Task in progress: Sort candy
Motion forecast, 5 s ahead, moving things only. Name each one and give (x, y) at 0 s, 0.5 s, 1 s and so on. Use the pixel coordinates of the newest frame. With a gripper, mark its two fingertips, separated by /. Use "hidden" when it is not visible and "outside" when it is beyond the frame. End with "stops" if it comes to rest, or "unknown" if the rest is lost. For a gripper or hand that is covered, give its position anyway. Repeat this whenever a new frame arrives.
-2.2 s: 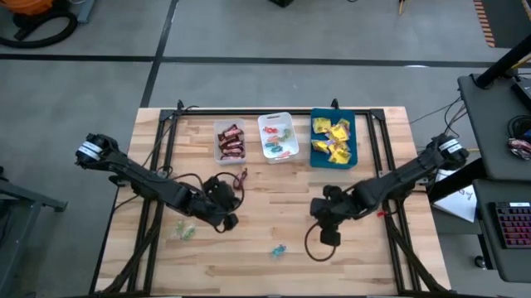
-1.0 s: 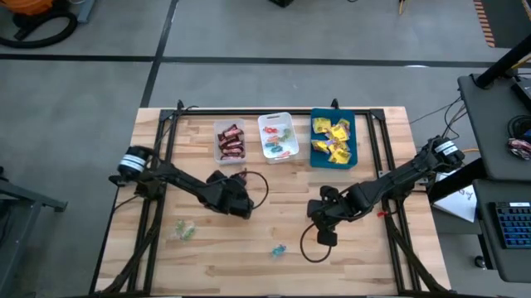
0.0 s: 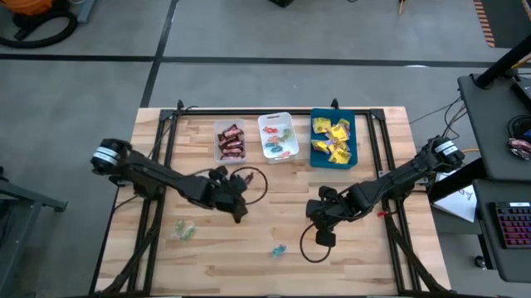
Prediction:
dark red wrapped candy: (248, 180) (236, 146) (233, 132) (232, 132) (231, 134) stops
robot's left gripper: (241, 187)/(242, 189) (224, 151)/(224, 152) (225, 144)/(225, 145) (223, 144)/(222, 146) (222, 137)/(222, 143) (215, 133)/(218, 142) (221, 159)/(226, 168) (207, 212)/(209, 223) (189, 232)/(192, 246) (186, 220)/(191, 231) (191, 226)/(195, 233)
robot's right gripper: (313, 225)/(314, 219) (312, 224)/(312, 218) (311, 223)/(312, 217) (311, 222)/(312, 217) (311, 221)/(311, 216) (311, 221)/(311, 215) (309, 216)/(309, 210) (305, 211)/(306, 205) (296, 218)/(296, 212) stops

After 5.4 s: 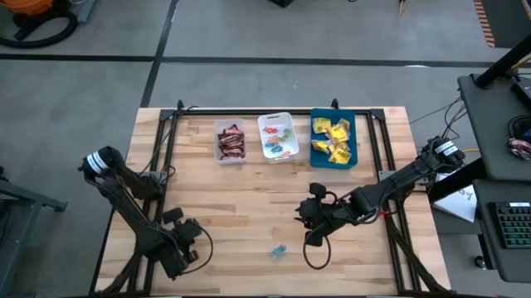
green wrapped candy: hidden (206, 217) (228, 194) (256, 157) (265, 135) (270, 129) (271, 131) (271, 133) stops
robot's left gripper: (194, 233)/(194, 233) (203, 221)/(203, 221) (227, 192)/(227, 192) (256, 158)/(256, 158) (265, 135)/(265, 135) (269, 129)/(269, 129) (270, 126)/(272, 130) (270, 126)/(274, 134) (268, 130)/(272, 140) (252, 181)/(253, 192) (213, 217)/(217, 228)

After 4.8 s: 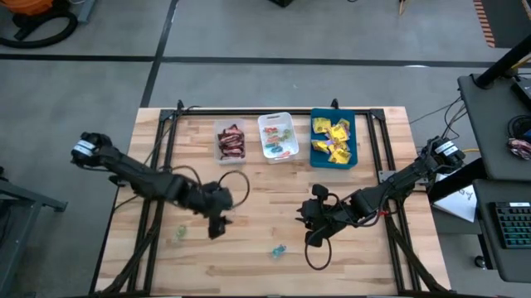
green wrapped candy: (181, 233) hidden hidden hidden hidden hidden hidden hidden hidden (280, 127) (280, 127)
robot's left gripper: (231, 209)/(233, 220) (193, 224)/(200, 233) (177, 228)/(186, 237) (177, 229)/(184, 236) (182, 233)/(182, 234) (228, 223)/(228, 224) (254, 190)/(254, 190) (272, 136)/(272, 136) (274, 122)/(274, 122) (274, 120)/(275, 124) (274, 129)/(276, 136)
robot's right gripper: (296, 218)/(297, 212) (296, 218)/(297, 212) (296, 218)/(297, 212) (296, 218)/(297, 212) (296, 218)/(297, 212) (300, 224)/(300, 218) (302, 238)/(302, 232) stops

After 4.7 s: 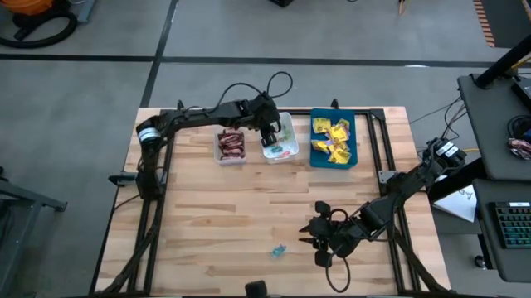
robot's left gripper: (272, 122)/(274, 128) (271, 140)/(272, 148) (251, 182)/(252, 190) (245, 195)/(246, 203) (246, 196)/(247, 204) (247, 195)/(247, 204) (247, 195)/(247, 204) (247, 196)/(248, 205) (236, 194)/(236, 202) (228, 184)/(228, 192) (228, 184)/(228, 192)
robot's right gripper: (300, 239)/(300, 233) (299, 238)/(300, 232) (296, 232)/(297, 226) (284, 238)/(284, 232) (282, 254)/(281, 248) (279, 247)/(279, 245) (280, 253)/(279, 242) (277, 255)/(276, 246) (267, 234)/(267, 234) (268, 139)/(268, 139) (279, 127)/(283, 124)

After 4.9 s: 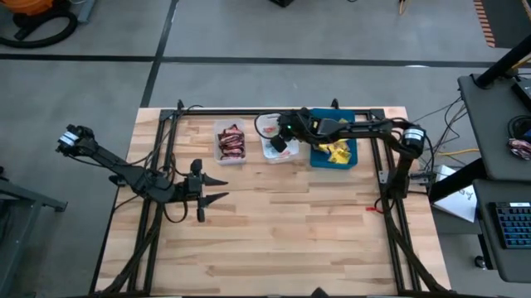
robot's left gripper: (228, 184)/(228, 192) (223, 189)/(223, 196) (209, 178)/(209, 179) (200, 171)/(200, 171) (201, 166)/(201, 166) (209, 173)/(209, 173) (210, 164)/(210, 164) (213, 168)/(213, 168) stops
robot's right gripper: (280, 127)/(282, 125) (276, 148)/(279, 140) (306, 157)/(307, 151) (321, 162)/(322, 158) (323, 166)/(323, 161) (328, 171)/(327, 168) (328, 175)/(328, 172) (328, 176)/(327, 172) (334, 185)/(332, 180) (339, 189)/(338, 185) (335, 180)/(334, 176)

